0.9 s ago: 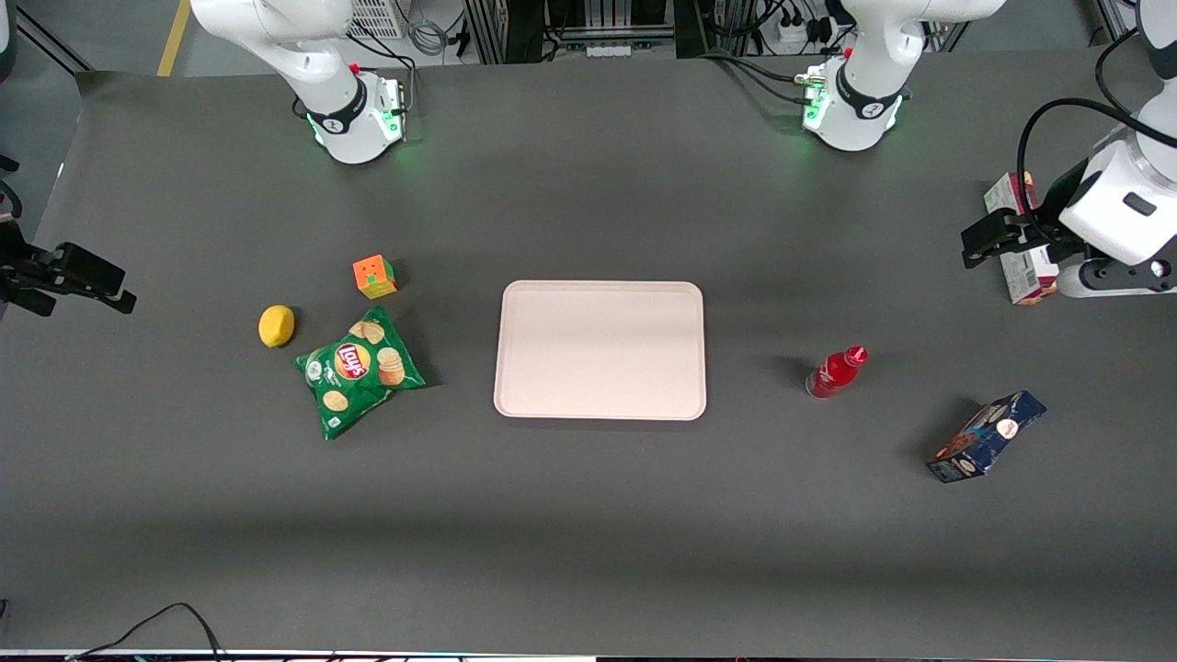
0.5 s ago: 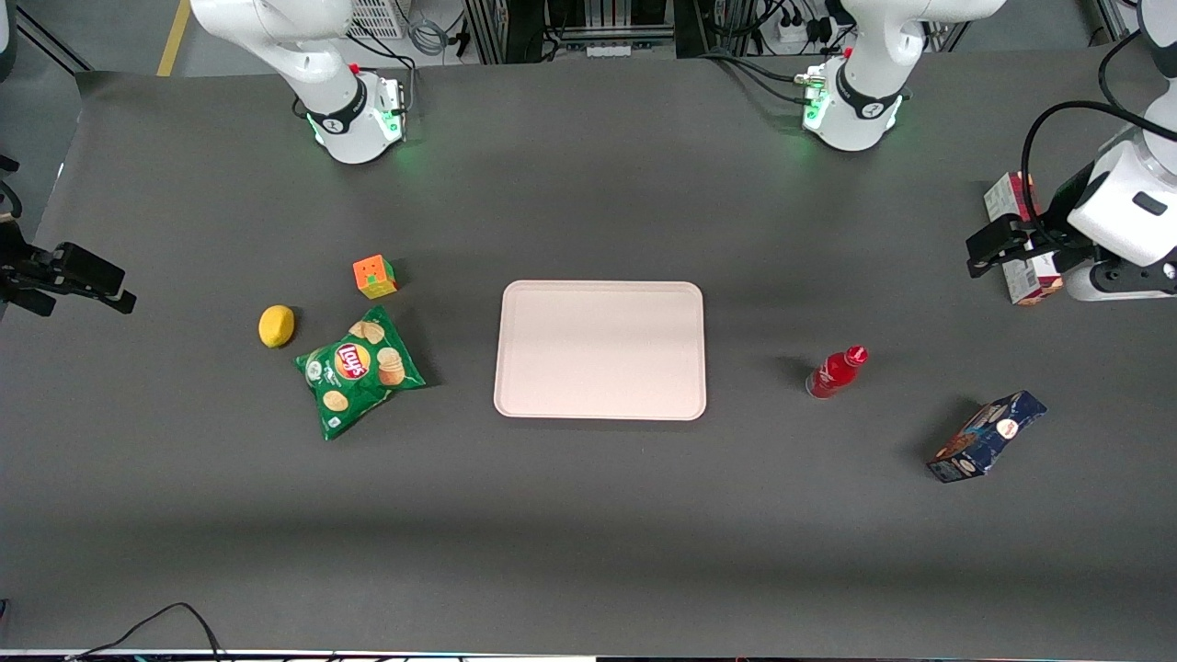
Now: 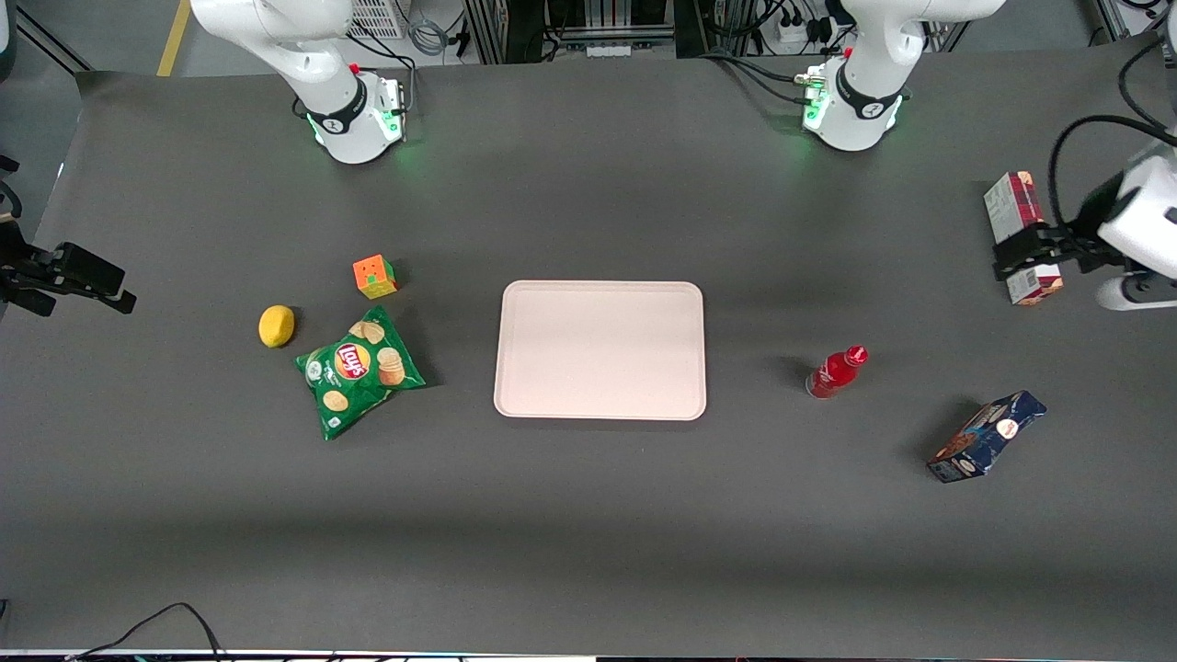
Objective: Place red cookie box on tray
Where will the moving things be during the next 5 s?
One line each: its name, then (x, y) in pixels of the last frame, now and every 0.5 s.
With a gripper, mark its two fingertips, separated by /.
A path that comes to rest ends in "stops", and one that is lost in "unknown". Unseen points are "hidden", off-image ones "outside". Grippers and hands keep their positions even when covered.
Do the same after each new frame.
red cookie box: (1023, 237) (1023, 237) (1023, 237) (1023, 237) (1023, 237) (1025, 238) (1027, 239) (1032, 252) (1039, 278) (936, 304) (816, 331)
gripper: (998, 274)/(1076, 266) (1070, 262)/(1139, 254) (1041, 232)/(1096, 228) (1021, 242)/(1076, 240) (1025, 231)/(1077, 226) (1010, 227)/(1059, 223) (1018, 229)/(1037, 227) (1024, 235)/(1039, 234) (1031, 264)/(1048, 265) (945, 294)/(966, 294) (765, 312)/(784, 309)

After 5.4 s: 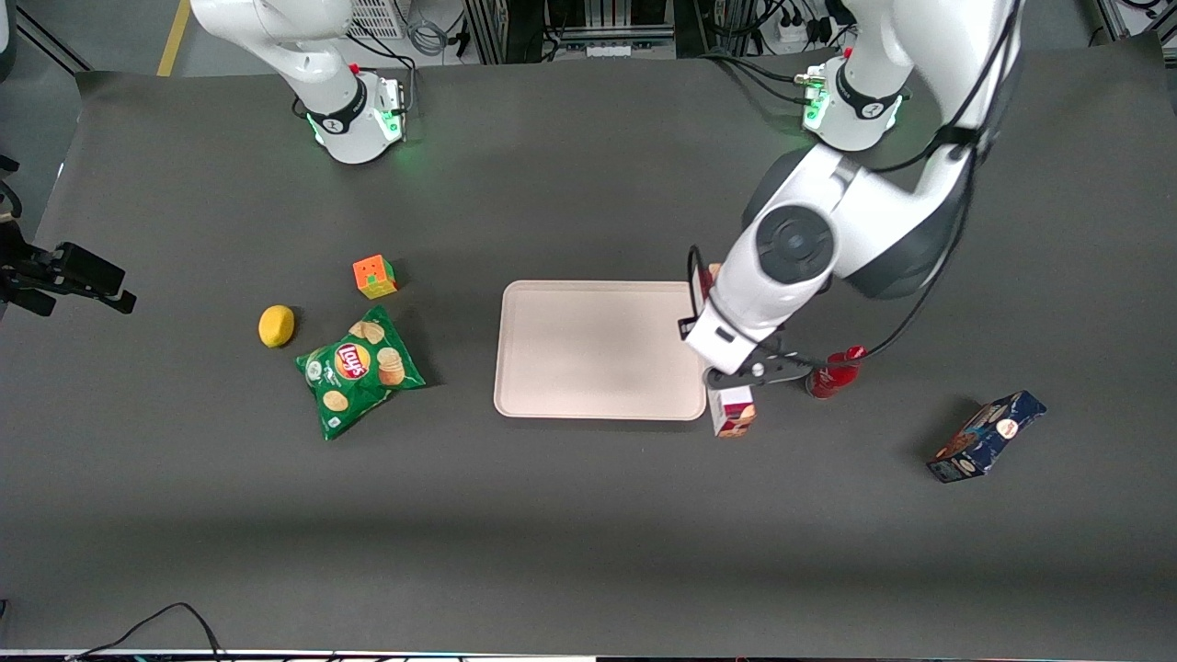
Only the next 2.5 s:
red cookie box: (723, 351) (684, 359) (671, 351) stops
gripper: (708, 340)/(726, 337) (663, 354)/(678, 351) (660, 341)/(674, 338) (658, 338)/(680, 335) (647, 345)/(696, 336) (703, 377)/(761, 369)

